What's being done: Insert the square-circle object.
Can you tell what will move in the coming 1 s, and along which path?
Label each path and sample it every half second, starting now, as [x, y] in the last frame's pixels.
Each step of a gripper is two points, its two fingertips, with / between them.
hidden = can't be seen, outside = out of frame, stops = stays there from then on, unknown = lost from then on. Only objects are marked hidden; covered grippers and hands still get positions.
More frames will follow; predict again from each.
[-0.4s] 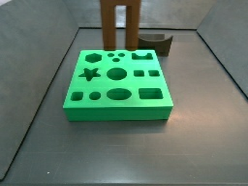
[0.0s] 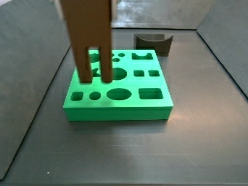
brown square-circle peg: [90, 28] [76, 59] [83, 74]
robot gripper: [62, 19]/[114, 19] [52, 50]/[96, 50] [61, 64]/[102, 64]

